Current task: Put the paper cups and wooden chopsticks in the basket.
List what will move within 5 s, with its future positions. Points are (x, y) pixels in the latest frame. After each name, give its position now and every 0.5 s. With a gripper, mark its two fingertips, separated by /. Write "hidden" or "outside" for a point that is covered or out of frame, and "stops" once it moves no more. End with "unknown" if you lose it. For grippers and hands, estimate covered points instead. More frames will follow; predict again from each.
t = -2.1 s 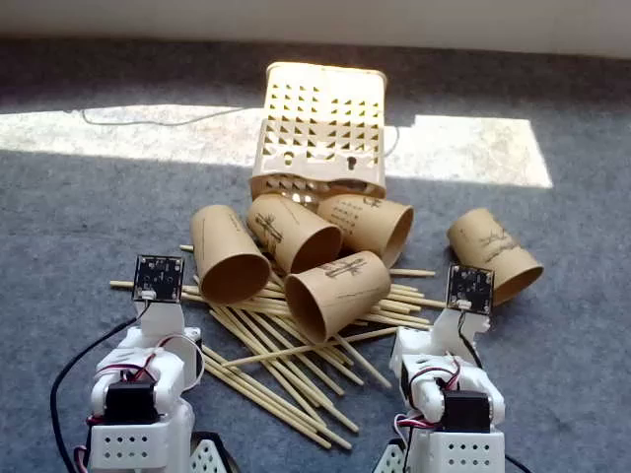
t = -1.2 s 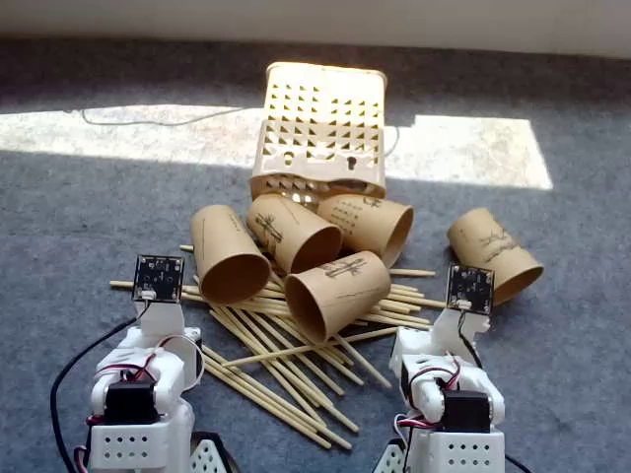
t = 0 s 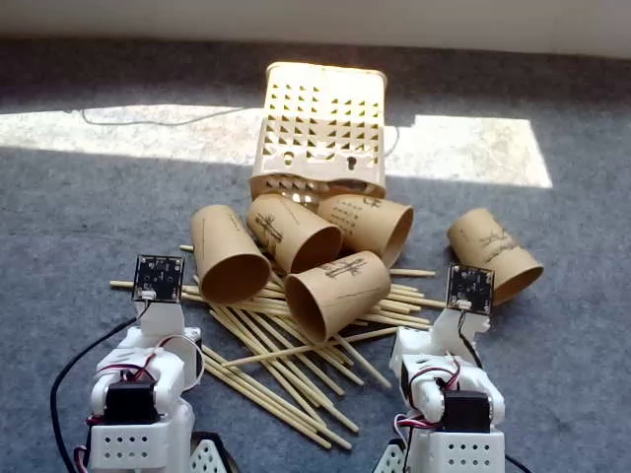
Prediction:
brown paper cup: (294, 234) (294, 234) (294, 234) (294, 234) (294, 234) (294, 234) (294, 234) (294, 234) (295, 233) (292, 239) (289, 251)
right gripper: (426, 337)/(437, 339) (426, 337)/(437, 339) (426, 337)/(437, 339) (443, 307)/(455, 309) (438, 266)/(464, 264) (406, 228)/(449, 220) (371, 204)/(418, 193) (361, 195)/(408, 187) (367, 188)/(403, 181) (368, 181)/(392, 177) (372, 174)/(388, 172)

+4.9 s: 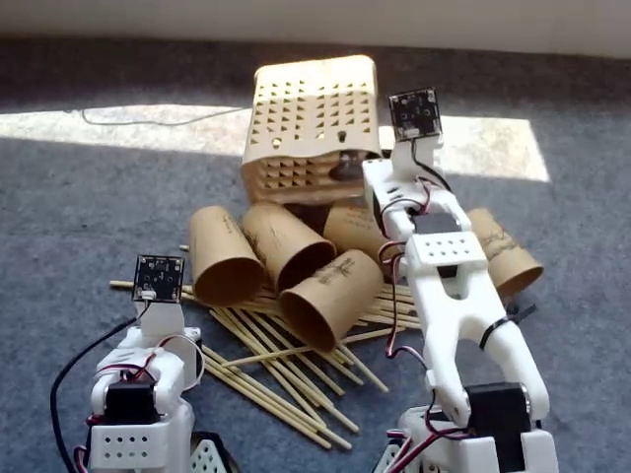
beige plastic basket: (313, 131) (314, 148) (317, 162) (319, 165) (327, 141) (333, 118) stops
brown paper cup: (331, 300) (362, 325) (443, 363) (524, 372) (549, 372) stops
brown paper cup: (288, 247) (293, 264) (317, 245) stops
brown paper cup: (370, 233) (372, 237) (375, 213) (374, 218) stops
right gripper: (371, 173)/(386, 171) (380, 177)/(394, 176) (392, 168)/(405, 168) (397, 168)/(410, 168) (401, 144)/(413, 146) (404, 110)/(424, 112) (416, 122)/(454, 120) (457, 185)/(496, 189) (473, 250)/(517, 256) (480, 261)/(523, 270) (486, 269)/(528, 280)

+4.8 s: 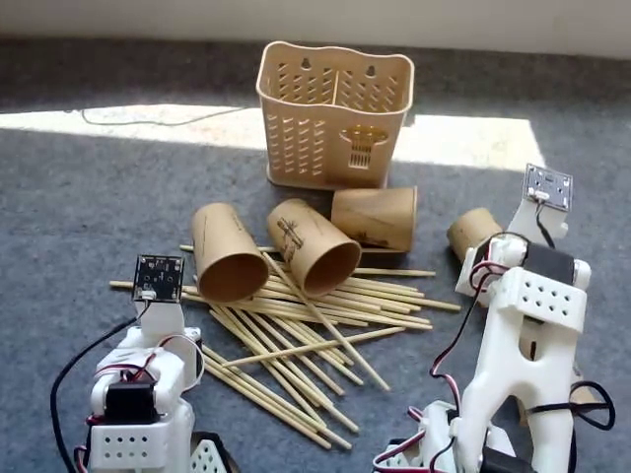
brown paper cup: (495, 254) (495, 252) (512, 257) (522, 250) (527, 247) (546, 218) (505, 147) (458, 96) (429, 73) (410, 68) (391, 68)
right gripper: (484, 268)/(527, 279) (489, 270)/(528, 281) (493, 275)/(515, 281) (501, 264)/(515, 267) (506, 262)/(519, 262) (512, 242)/(525, 240) (480, 200)/(493, 196) (444, 153)/(456, 145) (425, 118)/(435, 111) (409, 102)/(419, 94) (392, 88)/(404, 82)

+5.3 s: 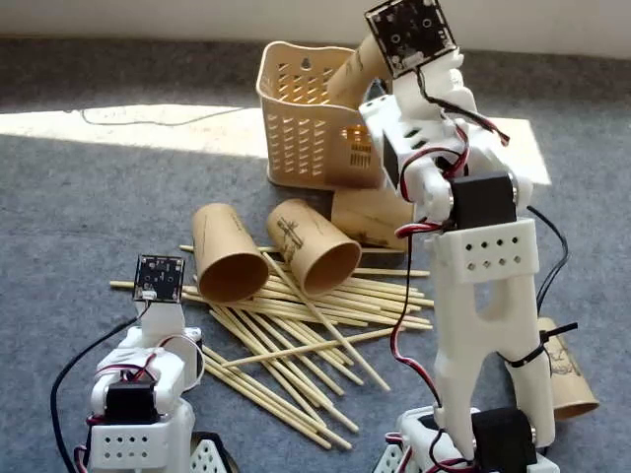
brown paper cup: (381, 67) (375, 65) (380, 66) (389, 65) (382, 66) (376, 65) (381, 66) (395, 72) (386, 77) (377, 85) (372, 99)
right gripper: (383, 80)/(394, 74) (376, 78)/(388, 74) (372, 70)/(384, 65) (366, 65)/(378, 58) (367, 61)/(380, 55) (374, 59)/(388, 55) (383, 68)/(398, 64) (387, 79)/(400, 70) (372, 82)/(388, 71) (354, 84)/(378, 67) (365, 99)/(408, 78)

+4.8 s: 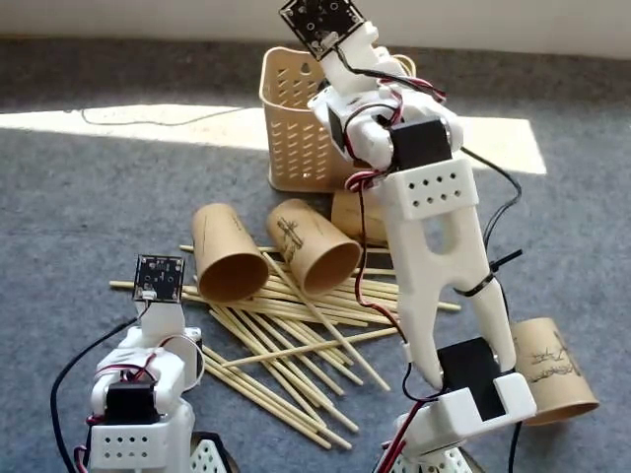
brown paper cup: (551, 371) (551, 371) (551, 371) (551, 371) (551, 371) (551, 371) (558, 373) (582, 361) (569, 322) (531, 302) (518, 305)
right gripper: (333, 81)/(377, 57) (412, 126)/(456, 108) (501, 201)/(544, 209) (525, 309)/(563, 329) (536, 346)/(569, 370) (543, 366)/(572, 392) (550, 384)/(572, 407) (558, 377)/(568, 387) (551, 348)/(562, 353) (529, 330)/(541, 329) (524, 331)/(535, 328)

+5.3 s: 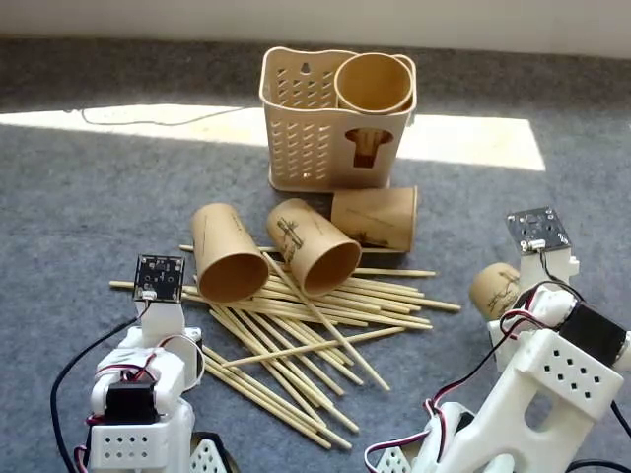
brown paper cup: (518, 305) (514, 300) (510, 295) (505, 287) (510, 277) (531, 225) (525, 118) (469, 77) (423, 73) (409, 76) (402, 79)
right gripper: (524, 331)/(535, 328) (517, 323)/(528, 319) (510, 315)/(521, 310) (501, 310)/(513, 305) (504, 302)/(516, 297) (501, 235)/(513, 230) (475, 145)/(489, 139) (426, 95)/(438, 88) (387, 89)/(399, 81) (376, 85)/(390, 76) (372, 80)/(388, 70)

